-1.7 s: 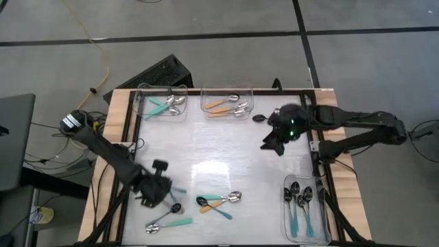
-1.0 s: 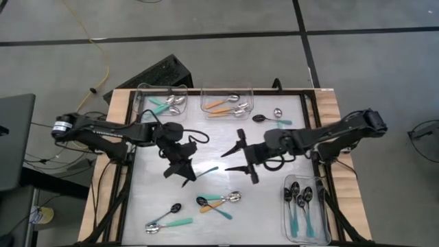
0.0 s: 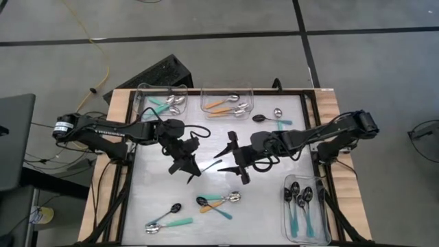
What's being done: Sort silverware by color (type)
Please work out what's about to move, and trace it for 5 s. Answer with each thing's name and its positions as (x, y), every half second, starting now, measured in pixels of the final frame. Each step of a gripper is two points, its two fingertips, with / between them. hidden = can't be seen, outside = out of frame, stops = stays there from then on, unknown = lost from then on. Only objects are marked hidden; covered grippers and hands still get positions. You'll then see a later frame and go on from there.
black spoon with blue handle: (204, 171) (205, 169) (230, 180) (275, 200) (306, 214) stops
black spoon with blue handle: (164, 215) (164, 215) (164, 215) (164, 215) (164, 215) (164, 215) (164, 215) (164, 215) (164, 215) (164, 213) (170, 197)
robot's left gripper: (199, 176)/(199, 176) (200, 175)/(200, 175) (201, 173)/(201, 173) (205, 146)/(202, 150) (206, 136)/(204, 142) (205, 139)/(203, 144) (180, 171)/(178, 177) (165, 196)/(162, 204) (168, 208)/(170, 216) (165, 210)/(166, 215) (170, 190)/(170, 190)
robot's right gripper: (218, 171)/(214, 158) (217, 166)/(214, 156) (216, 162)/(216, 162) (265, 177)/(265, 176) (321, 196)/(321, 195) (318, 200)/(319, 195) (309, 198)/(313, 191) (282, 183)/(282, 173) (277, 172)/(276, 161) (275, 165)/(275, 154) (272, 161)/(273, 150)

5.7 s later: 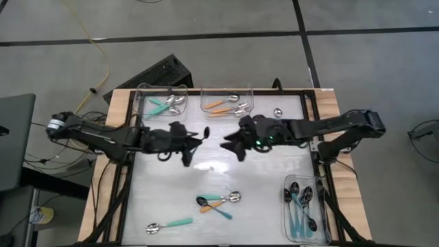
black spoon with blue handle: (200, 143) (206, 142) (207, 142) (215, 145) (268, 154) (282, 177) (296, 200) (304, 210) stops
robot's left gripper: (202, 141)/(202, 141) (209, 140)/(209, 140) (209, 139)/(209, 139) (207, 139)/(210, 145) (191, 129)/(195, 138) (197, 135)/(201, 144) (200, 131)/(204, 141) (200, 131)/(204, 140) (200, 143)/(201, 153) stops
robot's right gripper: (221, 144)/(224, 138) (214, 130)/(220, 126) (209, 132)/(214, 128) (215, 131)/(215, 131) (262, 138)/(262, 137) (294, 167)/(294, 167) (300, 192)/(301, 192) (304, 197)/(309, 194) (299, 191)/(304, 189) (269, 149)/(275, 144) (267, 125)/(270, 117)

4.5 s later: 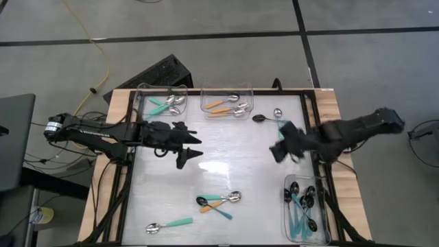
silver spoon with mint handle: (169, 225) (169, 225) (169, 225) (169, 225) (169, 225) (168, 221) (167, 216) (167, 213) (166, 213) (175, 187) (171, 121)
robot's left gripper: (202, 142)/(203, 152) (202, 145)/(204, 154) (200, 143)/(204, 151) (194, 152)/(198, 160) (171, 216)/(168, 226) (172, 225)/(171, 234) (172, 220)/(170, 229) (169, 209)/(170, 218) (163, 209)/(164, 217) (175, 191)/(175, 192) (171, 121)/(171, 122)
robot's right gripper: (269, 149)/(275, 144) (267, 125)/(270, 117) (267, 122)/(269, 114) (265, 129)/(270, 122) (257, 143)/(262, 137) (257, 148)/(262, 141) (258, 147)/(262, 141) (258, 147)/(263, 141) (258, 147)/(263, 141) (262, 148)/(267, 143) (260, 151)/(263, 145)

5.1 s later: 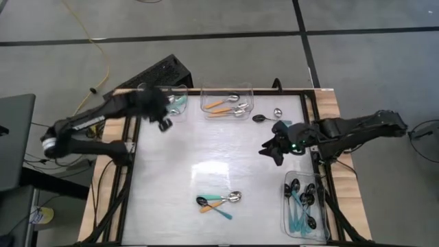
silver spoon with mint handle: (219, 198) (219, 198) (219, 198) (219, 198) (219, 198) (219, 198) (219, 198) (219, 198) (212, 176) (200, 139) (172, 103)
robot's left gripper: (168, 112)/(168, 113) (159, 101)/(160, 103) (161, 100)/(165, 106) (184, 156)/(182, 164) (207, 182)/(204, 190) (222, 189)/(220, 197) (216, 191)/(214, 198) (215, 191)/(214, 198) (214, 190)/(214, 191) (211, 154)/(211, 156) (168, 106)/(168, 107)
robot's right gripper: (259, 153)/(262, 146) (250, 166)/(253, 160) (249, 169)/(252, 163) (247, 159)/(250, 153) (253, 164)/(256, 157) (272, 167)/(273, 158) (275, 165)/(276, 157) (275, 163)/(276, 155) (272, 158)/(275, 151) (268, 157)/(272, 151) (258, 161)/(262, 155)

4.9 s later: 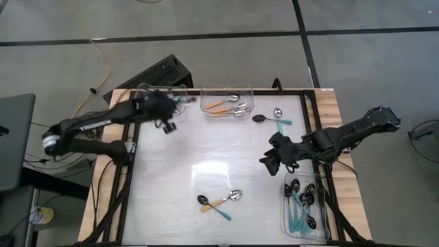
silver spoon with mint handle: (176, 104) (161, 102) stops
black spoon with blue handle: (272, 120) (272, 120) (272, 120) (272, 120) (272, 120) (272, 120) (272, 121) (273, 121) (272, 122) (269, 130) (267, 148)
robot's left gripper: (174, 111)/(175, 112) (157, 100)/(158, 103) (160, 104)/(166, 111) (196, 130)/(199, 138) (194, 126)/(199, 133) (193, 126)/(197, 133) (193, 127)/(197, 133) (193, 127)/(197, 133) (192, 125)/(197, 131) (192, 124)/(197, 131) (192, 120)/(196, 129)
robot's right gripper: (259, 161)/(264, 154) (253, 158)/(258, 153) (267, 143)/(273, 138) (269, 122)/(273, 116) (269, 121)/(272, 114) (262, 119)/(268, 113) (262, 117)/(268, 112) (266, 124)/(270, 116) (265, 125)/(268, 117) (267, 122)/(267, 121) (259, 143)/(259, 143)

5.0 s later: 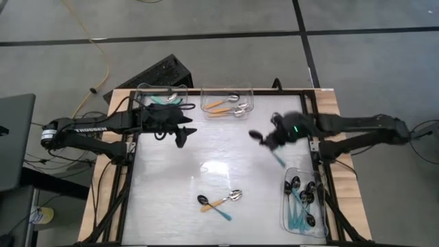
black spoon with blue handle: (267, 148) (286, 193) (299, 196) (300, 198) (301, 201) stops
silver spoon with mint handle: (278, 130) (278, 130) (278, 130) (278, 130) (278, 130) (278, 130) (278, 130) (278, 130) (270, 133) (249, 124) (230, 128)
robot's left gripper: (192, 120)/(196, 129) (197, 123)/(199, 133) (196, 123)/(199, 131) (196, 120)/(200, 127) (196, 120)/(200, 127) (196, 121)/(200, 129) (197, 123)/(200, 130) (197, 123)/(200, 129) (195, 138)/(197, 146) (218, 138)/(214, 144) (235, 138)/(233, 146)
robot's right gripper: (259, 143)/(259, 143) (278, 187)/(278, 187) (295, 188)/(295, 188) (295, 186)/(297, 186) (298, 188)/(303, 186) (284, 139)/(289, 138) (275, 122)/(279, 121) (274, 125)/(278, 124) (265, 127)/(266, 127) (248, 110)/(248, 109) (228, 118)/(228, 117)

